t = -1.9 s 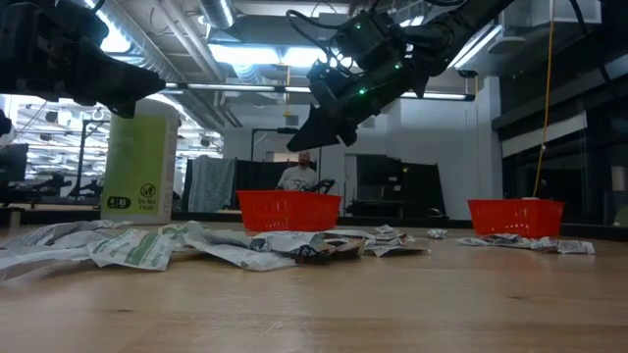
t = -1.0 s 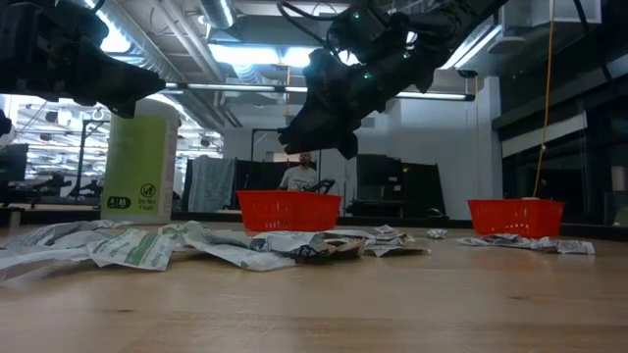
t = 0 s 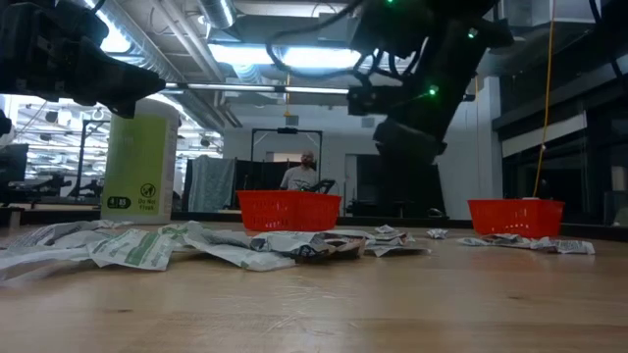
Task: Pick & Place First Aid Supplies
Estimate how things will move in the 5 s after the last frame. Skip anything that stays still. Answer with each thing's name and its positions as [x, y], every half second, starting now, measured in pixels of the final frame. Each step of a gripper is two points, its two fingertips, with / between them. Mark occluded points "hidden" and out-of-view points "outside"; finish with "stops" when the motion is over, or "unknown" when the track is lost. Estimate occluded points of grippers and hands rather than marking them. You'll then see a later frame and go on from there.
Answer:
white paper packet: [390, 237] [390, 237] [388, 237] [383, 235] [359, 225] [319, 194] [287, 148] [291, 150] hidden hidden hidden
robot's right gripper: [377, 211]/[382, 206] [392, 233]/[396, 226] [390, 248]/[394, 242] [391, 255]/[391, 255] [359, 242]/[359, 242] [300, 184]/[300, 185] [290, 156]/[291, 157] [293, 156]/[295, 157] [290, 155]/[298, 160] [289, 157]/[297, 162] [297, 180]/[303, 182]

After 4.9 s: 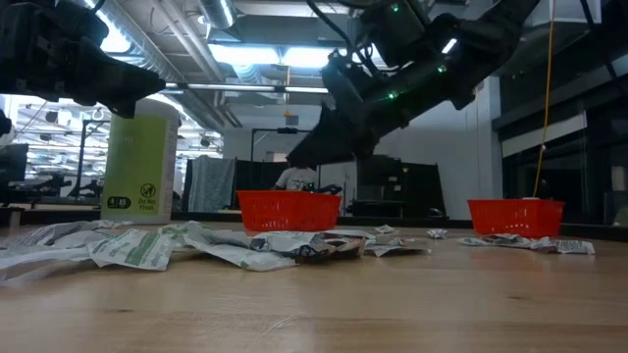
robot's right gripper: [289, 167]/[295, 170] [344, 214]/[347, 214] [366, 192]/[366, 195] [373, 194]/[367, 195] [360, 188]/[366, 191] [400, 126]/[405, 135] [390, 150]/[395, 153] [382, 185]/[396, 190] [375, 192]/[390, 199] [377, 223]/[393, 230] [371, 228]/[383, 232]

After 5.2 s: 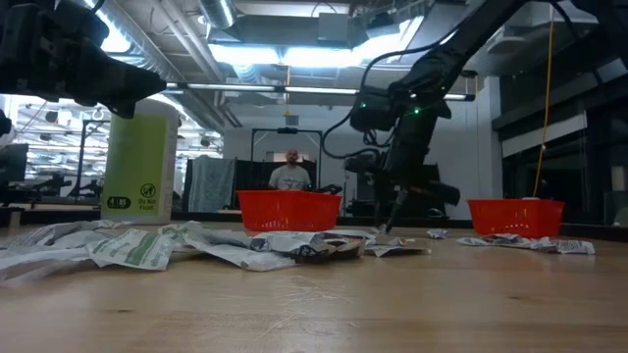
red plastic basket: [289, 211] [289, 211] [289, 211] [289, 211] [289, 211] [290, 210] [292, 209] [294, 208] [320, 207] [352, 210] [358, 213]
small white sachet: [382, 231] [384, 232] [375, 204] [342, 177] [309, 151] hidden hidden hidden hidden hidden hidden
robot's right gripper: [378, 235]/[385, 237] [385, 238]/[385, 239] [371, 207]/[371, 207] [333, 159]/[333, 159] [300, 142]/[300, 142] [296, 174]/[296, 174] [295, 191]/[298, 191] [295, 188]/[311, 195] [333, 208]/[356, 218] [366, 220]/[389, 224] [330, 186]/[350, 194]

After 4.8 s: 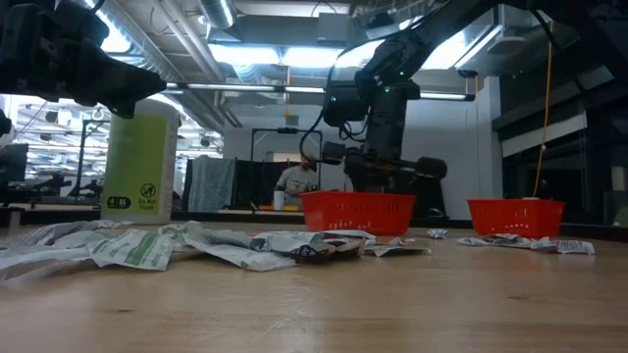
red plastic basket: [358, 213] [358, 213] [358, 213] [358, 213] [347, 213] [336, 213] [327, 213] stops
robot's right gripper: [356, 214]/[379, 220] [312, 148]/[330, 155] [377, 157]/[402, 158] [396, 186]/[424, 184] [381, 214]/[406, 214] [351, 207]/[372, 212] [405, 209]/[432, 206] [413, 214]/[438, 212] [424, 214]/[450, 219] [416, 223]/[440, 232] [425, 227]/[450, 235]

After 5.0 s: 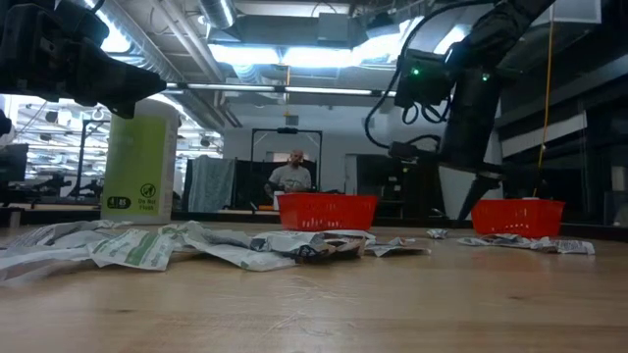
small printed sachet: [437, 233] [437, 233] [437, 233] [437, 232] [437, 228] [410, 197] [353, 141] [317, 139] [316, 169] [319, 183] hidden
robot's right gripper: [425, 227]/[450, 235] [423, 225]/[447, 234] [415, 235]/[439, 244] [417, 239]/[439, 247] [429, 245]/[430, 246] [406, 216]/[407, 216] [335, 135]/[336, 136] [306, 138]/[307, 138] [315, 179]/[316, 179] [309, 176]/[320, 186] [327, 189]/[344, 201]

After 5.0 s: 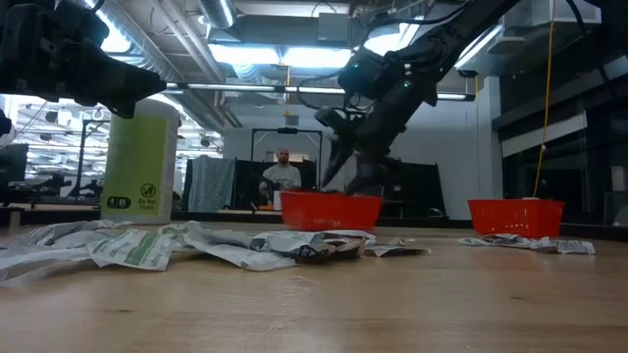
red plastic basket: [331, 213] [359, 213] [365, 213] [370, 213] [375, 214] [375, 214] [375, 214] [365, 214] [342, 213] [327, 213] [327, 213]
robot's right gripper: [327, 189]/[344, 201] [361, 189]/[383, 200] [364, 184]/[385, 197] [354, 173]/[369, 187] [384, 147]/[392, 158] [447, 179]/[450, 183] [478, 213]/[486, 216] [423, 205]/[432, 209] [365, 183]/[372, 188] [360, 139]/[366, 148] [422, 164]/[431, 171]

